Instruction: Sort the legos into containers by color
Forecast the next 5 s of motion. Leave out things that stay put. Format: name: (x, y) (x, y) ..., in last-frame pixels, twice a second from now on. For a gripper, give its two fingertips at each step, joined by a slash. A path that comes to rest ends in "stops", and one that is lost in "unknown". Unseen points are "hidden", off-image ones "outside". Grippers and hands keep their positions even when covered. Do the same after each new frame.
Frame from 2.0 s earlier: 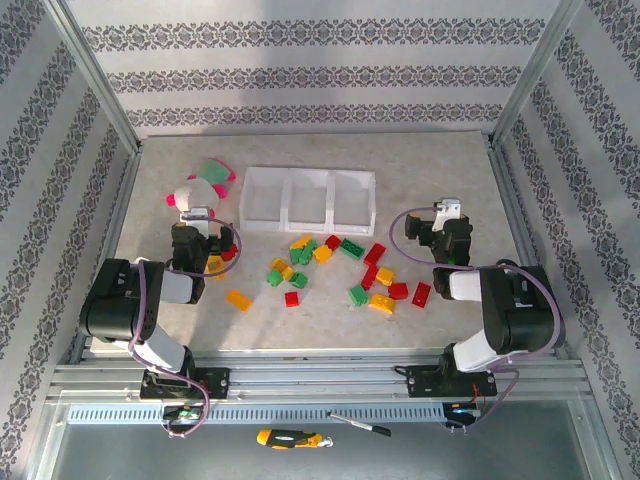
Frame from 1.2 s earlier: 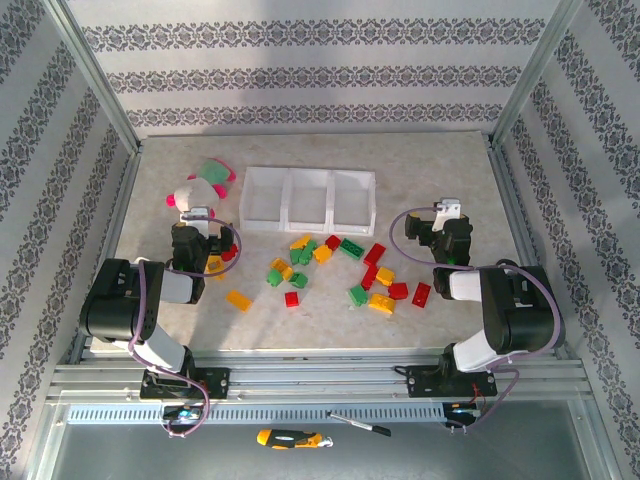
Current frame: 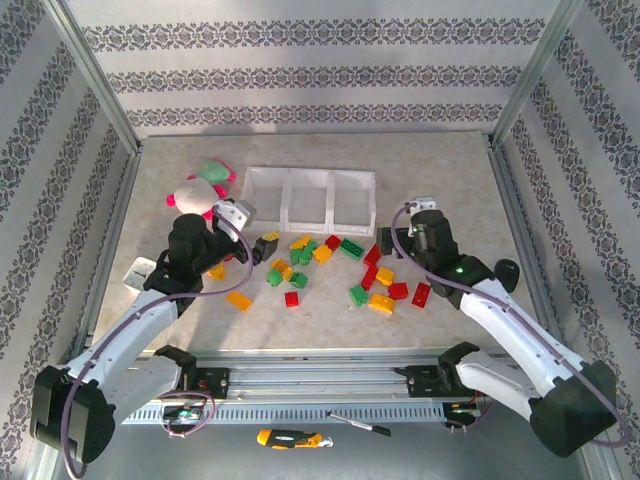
red rectangular lego brick: (374, 254) (374, 254) (374, 254) (377, 256) (383, 253) (368, 217) (350, 208) (346, 212) (346, 212) hidden hidden
robot's left gripper: (248, 206)/(277, 231) (272, 227)/(292, 259) (274, 234)/(292, 266) (275, 234)/(293, 267) (276, 236)/(293, 269) (277, 235)/(294, 268) (277, 234)/(296, 266) (265, 228)/(291, 253) (216, 241)/(253, 239) (200, 270)/(229, 261) (209, 275)/(222, 271)
robot's right gripper: (386, 230)/(423, 228) (372, 248)/(404, 257) (370, 247)/(394, 255) (373, 251)/(386, 255) (380, 245)/(390, 249) (363, 208)/(373, 211) (344, 199)/(359, 200) (349, 200)/(375, 202) (326, 230)/(356, 222) (311, 236)/(340, 224) (310, 237)/(340, 225)

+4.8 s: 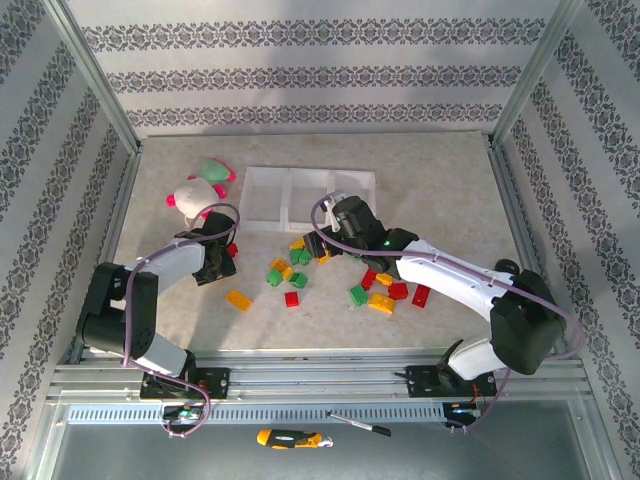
yellow round lego piece: (215, 267) hidden hidden (265, 204) hidden hidden (259, 209) stops
green lego brick: (358, 295) (358, 295) (358, 295) (358, 295) (358, 295) (358, 295) hidden hidden hidden hidden (309, 206)
robot's left gripper: (208, 276)/(224, 271) (210, 246)/(223, 242) (247, 199)/(259, 198) (255, 200)/(275, 199) (258, 195)/(292, 201) (285, 229)/(305, 259) (290, 248)/(302, 284) (290, 248)/(302, 284) (275, 246)/(294, 278) (262, 241)/(288, 269) (260, 241)/(286, 267)
robot's right gripper: (310, 237)/(339, 225) (311, 235)/(340, 222) (312, 233)/(341, 221) (321, 229)/(353, 219) (351, 231)/(385, 227) (356, 274)/(386, 268) (350, 300)/(372, 294) (357, 299)/(367, 297) (332, 231)/(341, 230) (302, 194)/(310, 193) (299, 192)/(319, 188)

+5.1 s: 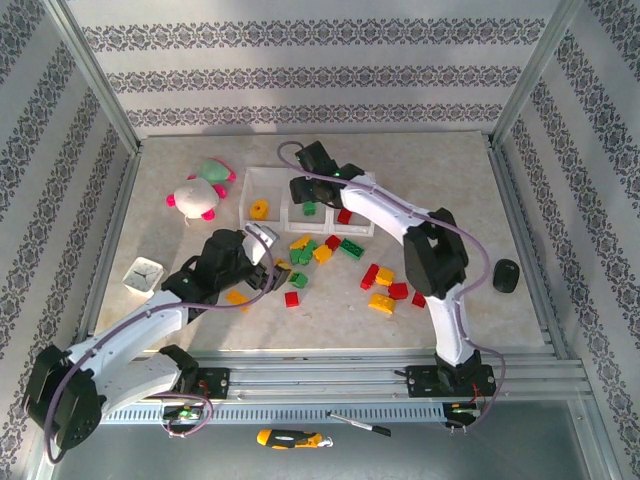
robot's left gripper: (259, 241)/(286, 265) (240, 238)/(274, 248) (215, 244)/(243, 249) (225, 250)/(234, 252) (235, 231)/(242, 233) (312, 199)/(317, 202) (349, 194)/(354, 198) (345, 191)/(366, 207) (333, 189)/(356, 213) (335, 233)/(347, 267) (341, 232)/(351, 268)
robot's right gripper: (301, 190)/(322, 186) (327, 209)/(355, 204) (331, 219)/(359, 214) (332, 223)/(361, 217) (337, 226)/(367, 220) (350, 235)/(379, 231) (369, 238)/(398, 236) (375, 242)/(405, 241) (402, 245)/(432, 254) (411, 270)/(438, 282) (409, 281)/(429, 291)

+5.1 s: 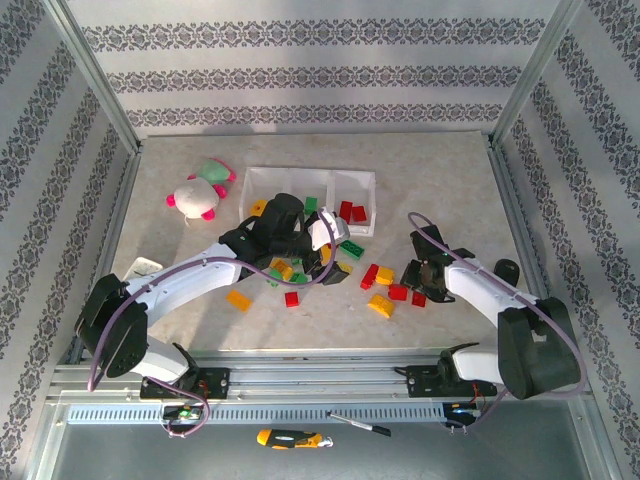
flat red lego brick: (420, 294) (419, 292) (388, 233) (374, 223) (361, 214) (347, 204) stops
flat yellow lego brick: (239, 300) (239, 300) (239, 300) (239, 300) (239, 300) (239, 300) (239, 300) (239, 300) (238, 303) (240, 271) (254, 223)
robot's left gripper: (341, 232)/(351, 268) (342, 232)/(351, 268) (320, 242)/(335, 277) (304, 243)/(323, 276) (283, 233)/(312, 257) (237, 253)/(274, 252) (219, 292)/(245, 275) (224, 311)/(241, 296) (232, 307)/(240, 299) (237, 270)/(245, 262) (248, 207)/(255, 201)
robot's right gripper: (410, 282)/(427, 290) (415, 283)/(425, 287) (381, 222)/(390, 225) (344, 199)/(356, 199) (339, 192)/(367, 192) (335, 222)/(366, 211) (332, 229)/(362, 214) (332, 233)/(362, 218) (333, 233)/(363, 218) (329, 236)/(358, 219) (320, 239)/(350, 221)

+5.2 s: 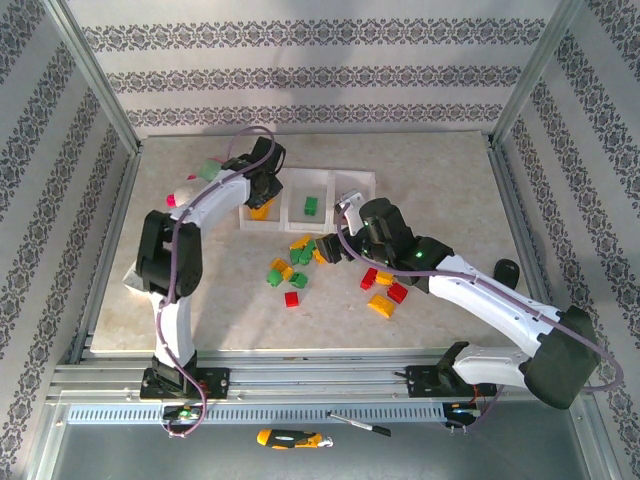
robot's left gripper: (258, 198)/(265, 192) (260, 195)/(278, 184) (247, 191)/(277, 177) (250, 218)/(284, 216) (244, 241)/(279, 240) (242, 247)/(277, 244) (241, 245)/(276, 245) (236, 241)/(271, 247) (231, 242)/(267, 249) (234, 238)/(269, 247) (251, 239)/(282, 255)
robot's right gripper: (321, 238)/(350, 220) (321, 236)/(351, 219) (333, 230)/(367, 219) (350, 248)/(383, 244) (342, 252)/(369, 242) (341, 255)/(358, 248) (349, 253)/(358, 250) (317, 207)/(325, 204) (305, 196)/(315, 193) (297, 195)/(318, 190) (321, 207)/(347, 203)

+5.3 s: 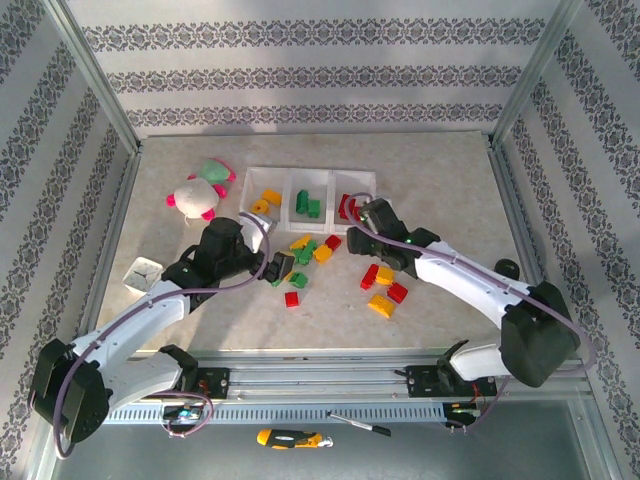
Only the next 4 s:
chunky red lego brick: (397, 292) (397, 292) (397, 292) (397, 293) hidden hidden (360, 194) hidden (361, 192)
robot's left gripper: (264, 236)/(292, 256) (282, 241)/(305, 267) (292, 244)/(312, 270) (292, 244)/(313, 271) (293, 244)/(314, 270) (291, 241)/(312, 268) (289, 242)/(312, 268) (290, 243)/(312, 269) (296, 246)/(315, 275)
robot's right gripper: (355, 236)/(382, 235) (390, 279)/(417, 284) (385, 285)/(410, 296) (390, 288)/(404, 295) (383, 256)/(396, 261) (351, 190)/(365, 193) (344, 178)/(364, 182) (359, 198)/(384, 202) (369, 289)/(398, 287)

